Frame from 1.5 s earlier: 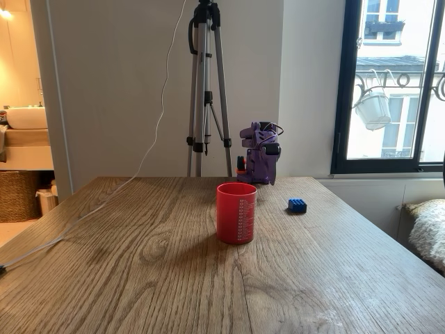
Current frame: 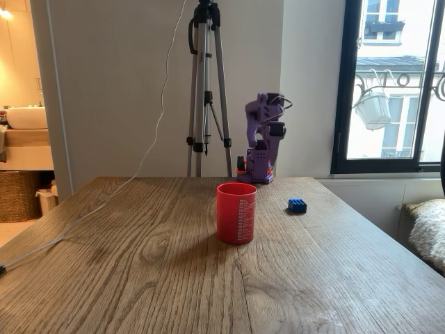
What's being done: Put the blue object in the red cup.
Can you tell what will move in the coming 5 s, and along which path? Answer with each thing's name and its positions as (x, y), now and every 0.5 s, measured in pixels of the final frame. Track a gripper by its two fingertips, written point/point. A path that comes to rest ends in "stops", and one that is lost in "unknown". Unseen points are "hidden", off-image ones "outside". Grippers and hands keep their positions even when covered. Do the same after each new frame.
blue toy brick: (297, 206) (297, 206) (297, 206) (297, 206) (297, 206) (297, 206) (297, 205) (296, 203) (295, 200) (286, 194) (265, 182)
purple robot gripper: (273, 167)/(271, 165) (290, 181)/(289, 179) (300, 192)/(298, 188) (299, 196)/(294, 189) (298, 205)/(290, 194) (297, 214)/(286, 199) (299, 215)/(288, 200) (299, 211)/(290, 199) (300, 208)/(292, 199) (292, 200)/(284, 194) (273, 187)/(262, 181)

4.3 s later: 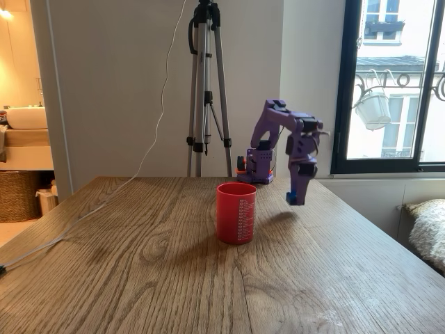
blue toy brick: (295, 198) (274, 187) (252, 176) (245, 176) (241, 180) (238, 182) hidden hidden hidden hidden hidden
purple robot gripper: (300, 205)/(293, 199) (281, 192)/(271, 186) (262, 179)/(248, 174) (253, 175)/(240, 174) (247, 172)/(235, 176) (242, 170)/(231, 179) (243, 164)/(234, 175) (258, 141)/(250, 146) (269, 127)/(263, 126) (267, 147)/(262, 146) (265, 168)/(262, 166)

